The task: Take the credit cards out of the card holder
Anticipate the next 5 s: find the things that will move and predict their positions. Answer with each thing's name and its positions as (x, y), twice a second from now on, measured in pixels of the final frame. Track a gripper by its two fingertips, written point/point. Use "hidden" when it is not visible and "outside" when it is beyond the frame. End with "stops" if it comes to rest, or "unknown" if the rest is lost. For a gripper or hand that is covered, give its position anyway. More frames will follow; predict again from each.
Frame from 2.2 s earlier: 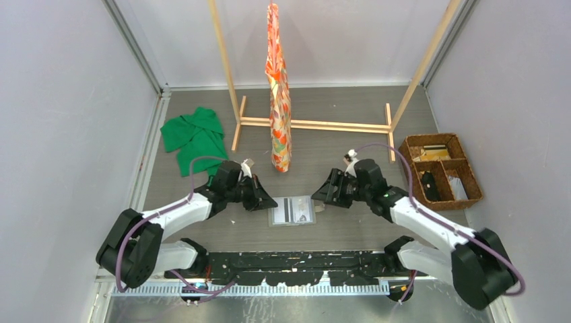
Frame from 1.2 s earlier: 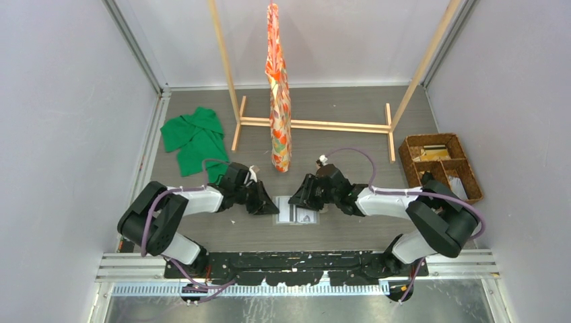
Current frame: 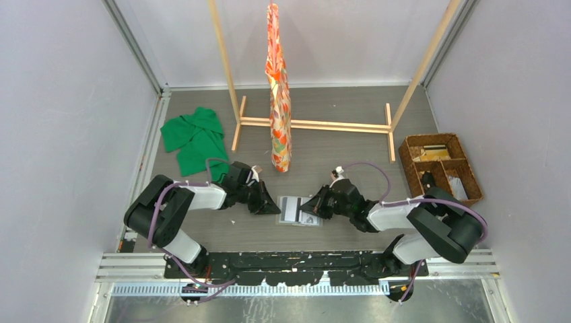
grey card with black stripe: (294, 210) (303, 210) (309, 210) (311, 209) (325, 199) (351, 183) hidden hidden hidden hidden (458, 154)
robot's left gripper: (279, 211)/(280, 211) (279, 211)/(280, 211) (274, 206)/(277, 205) (274, 205)/(279, 203) (279, 203)/(284, 201) (280, 199)/(286, 198) (284, 191)/(290, 190) (282, 186)/(288, 185) (283, 185)/(289, 185) (281, 193)/(286, 193) (277, 200)/(282, 200)
robot's right gripper: (302, 207)/(302, 207) (311, 207)/(311, 207) (316, 207)/(316, 207) (318, 208)/(318, 208) (327, 192)/(327, 192) (355, 182)/(355, 182) (391, 164)/(391, 164) (413, 160)/(413, 160) (428, 159)/(428, 159) (444, 154)/(444, 154) (453, 155)/(453, 155)

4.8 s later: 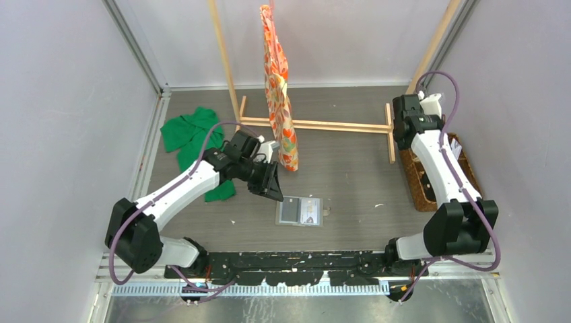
grey card with black stripe: (455, 149) (462, 161) hidden hidden hidden hidden (456, 188) stops
robot's left gripper: (278, 198)/(283, 198) (278, 201)/(283, 201) (282, 198)/(286, 198) (282, 196)/(287, 196) (279, 199)/(283, 199) (276, 198)/(281, 199) (277, 204)/(282, 204) (293, 208)/(298, 207) stops
robot's right gripper: (452, 150)/(452, 150) (461, 159)/(461, 159) (453, 162)/(453, 162) (450, 164)/(450, 164) (451, 173)/(469, 166) (437, 135)/(461, 132) (330, 193)/(343, 192) (312, 202)/(323, 206) (308, 200)/(319, 204) (309, 206)/(321, 210) (310, 208)/(316, 210)

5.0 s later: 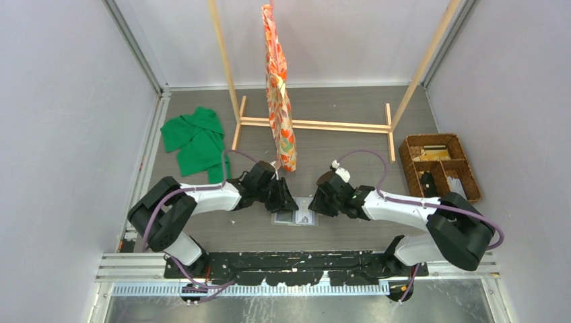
open grey card holder: (295, 211) (294, 211) (292, 211) (289, 211) (286, 211) (285, 211) stops
robot's left gripper: (292, 209)/(298, 207) (290, 208)/(294, 206) (290, 206)/(295, 204) (290, 206)/(295, 204) (283, 210)/(288, 208) (285, 210)/(289, 209) (281, 211)/(283, 210) (270, 210)/(275, 207) (269, 213)/(276, 210) (276, 211)/(283, 208) (275, 212)/(281, 209)
robot's right gripper: (310, 208)/(316, 210) (308, 205)/(314, 207) (305, 207)/(310, 209) (300, 206)/(303, 207) (299, 206)/(302, 207) (299, 205)/(301, 207) (295, 203)/(297, 204) (300, 208)/(304, 210) (298, 205)/(301, 206) (295, 207)/(298, 208) (293, 207)/(296, 208)

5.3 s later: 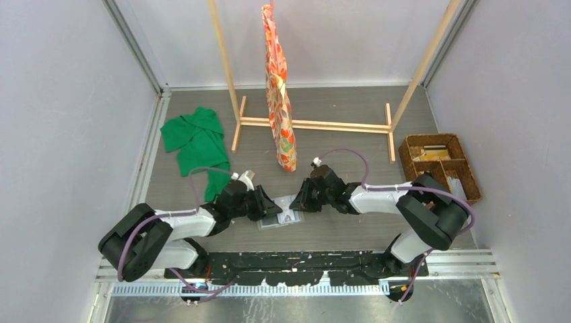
open grey card holder: (280, 212) (277, 212) (275, 212) (274, 212) (272, 211) (271, 212) stops
robot's left gripper: (276, 212)/(281, 209) (273, 211)/(280, 208) (270, 212)/(276, 209) (270, 212)/(274, 209) (268, 212)/(272, 209) (262, 213)/(269, 209) (254, 216)/(261, 213) (258, 216)/(264, 212) (263, 214)/(269, 211) stops
robot's right gripper: (290, 208)/(293, 208) (288, 207)/(291, 208) (288, 208)/(291, 209) (286, 209)/(287, 209) (284, 208)/(285, 208) (281, 208)/(282, 209) (283, 209)/(284, 209) (286, 204)/(288, 205) (281, 207)/(285, 209) (278, 207)/(282, 209) (278, 208)/(279, 208)

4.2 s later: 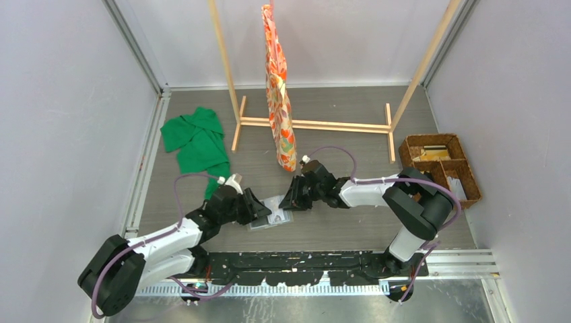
open grey card holder: (269, 212) (268, 212) (266, 212) (264, 213) (262, 213) stops
robot's left gripper: (263, 214)/(270, 211) (266, 213)/(272, 210) (262, 213)/(268, 210) (249, 217)/(256, 214) stops
robot's right gripper: (280, 207)/(283, 208) (278, 208)/(281, 209) (277, 208)/(277, 208) (275, 210)/(275, 211) (278, 209)/(280, 210) (276, 208)/(277, 208) (275, 210)/(277, 211) (271, 210)/(273, 211) stops

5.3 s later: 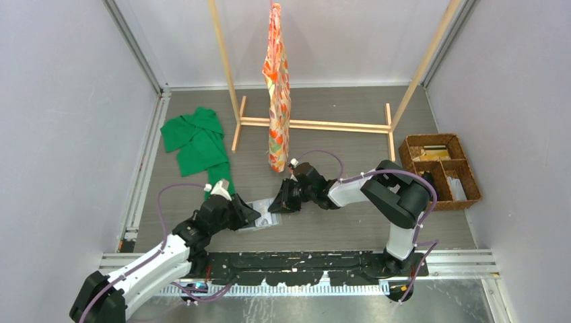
robot's left gripper: (253, 217)/(259, 214) (245, 217)/(251, 214) (244, 217)/(250, 214) (244, 217)/(250, 214) (244, 217)/(250, 214) (245, 217)/(251, 214) (249, 216)/(252, 214) (248, 216)/(248, 216) (234, 216)/(239, 213) (238, 220)/(246, 216) (253, 215)/(259, 211)

